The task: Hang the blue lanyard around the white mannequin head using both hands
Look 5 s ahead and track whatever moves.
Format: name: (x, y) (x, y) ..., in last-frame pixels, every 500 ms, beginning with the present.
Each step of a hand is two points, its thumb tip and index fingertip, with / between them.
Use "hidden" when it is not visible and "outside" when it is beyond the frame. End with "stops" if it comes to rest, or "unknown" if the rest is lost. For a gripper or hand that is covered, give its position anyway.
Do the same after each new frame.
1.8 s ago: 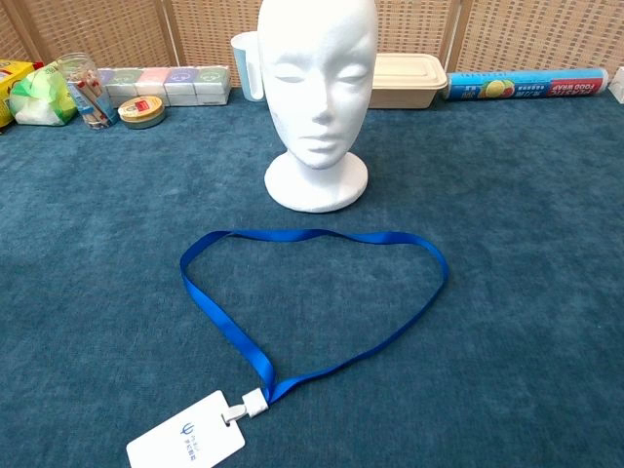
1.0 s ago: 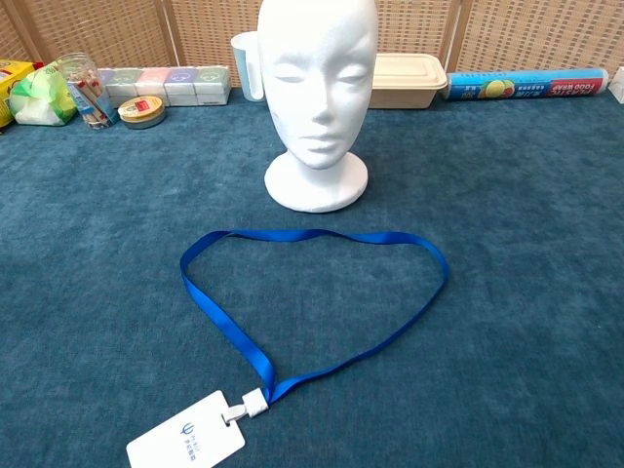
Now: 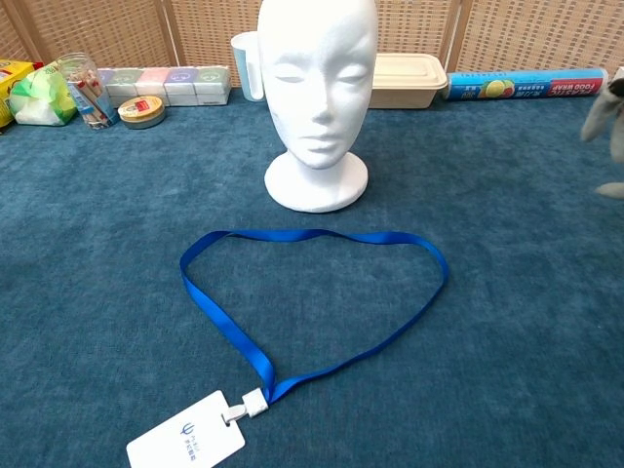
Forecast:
blue lanyard with badge: (275, 338) (275, 338) (275, 338) (275, 338) (275, 338) (276, 338) (276, 338) (279, 336) (284, 334) stops
right robot hand: (598, 190)/(585, 137) (512, 208)/(501, 158) (455, 235)/(449, 194) (443, 248)/(437, 209) (435, 254)/(430, 217) (436, 259)/(432, 224) (438, 260)/(434, 226) (436, 252)/(433, 224) (439, 243)/(435, 224) (442, 240)/(440, 228) (443, 243)/(441, 233)

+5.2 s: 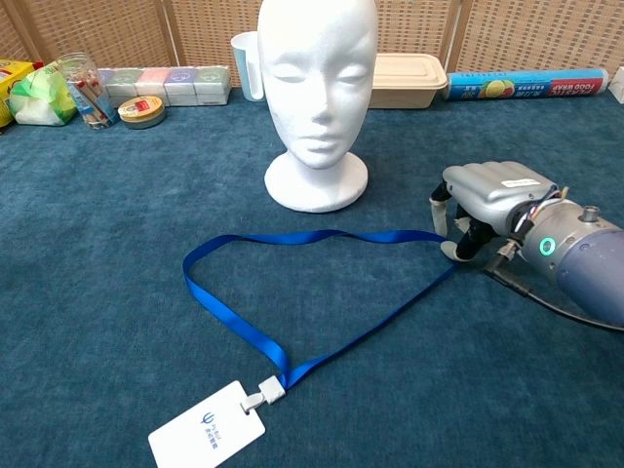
left robot hand: outside outside outside (69, 200)/(24, 189) (163, 217)/(121, 204) (195, 227)/(158, 215) (213, 244)/(179, 230) (227, 249)/(195, 235) (231, 244)/(201, 237) stops
right robot hand: (443, 245)/(441, 234) (437, 241)/(437, 235) (433, 237)/(434, 232) (429, 237)/(429, 232) (432, 239)/(432, 233) (435, 241)/(436, 235) (442, 244)/(442, 238) (444, 245)/(445, 239) (446, 246)/(447, 240) stops

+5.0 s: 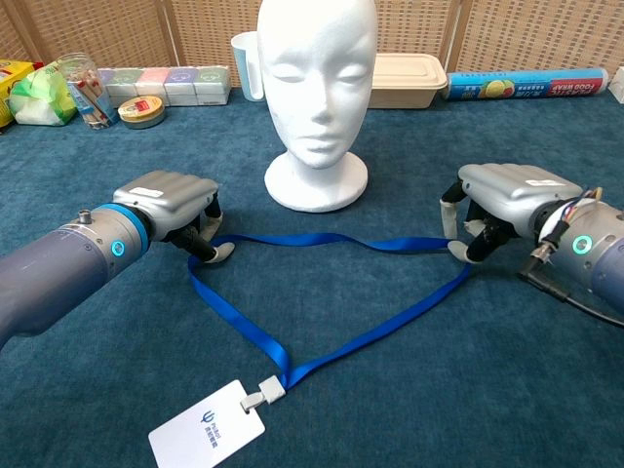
blue lanyard with badge: (293, 335) (293, 333) (293, 330) (293, 318) (295, 269) (300, 150) (299, 94) (302, 88) (307, 97) (310, 97) (310, 84)
left robot hand: (233, 246)/(205, 240) (226, 241)/(199, 235) (212, 233)/(191, 227) (198, 214)/(179, 208) (180, 178)/(159, 173) outside outside outside outside outside outside
right robot hand: (450, 244)/(450, 238) (449, 233)/(449, 227) (451, 236)/(452, 231) (454, 225)/(455, 218) (464, 187)/(465, 179) outside outside outside outside outside outside

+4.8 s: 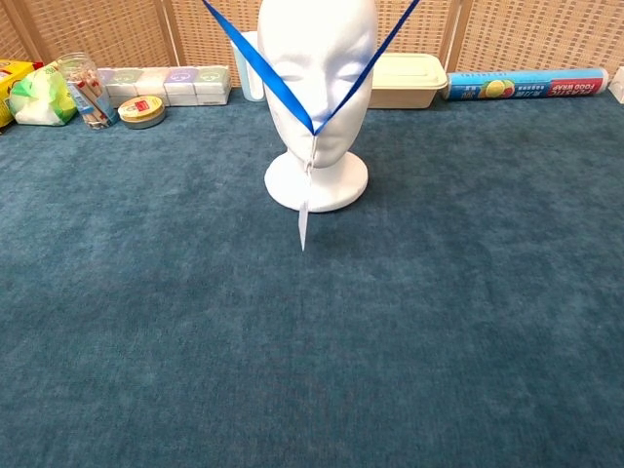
blue lanyard with badge: (309, 88) (312, 78) (314, 85) (315, 95) (314, 106) (317, 122) (300, 173) (289, 197) (283, 210) stops
left robot hand: outside outside outside outside (208, 3)/(194, 0) (224, 19)/(199, 6) (244, 29)/(184, 23) (237, 33)/(196, 14) (207, 35)/(192, 4) (132, 34)/(111, 12) outside

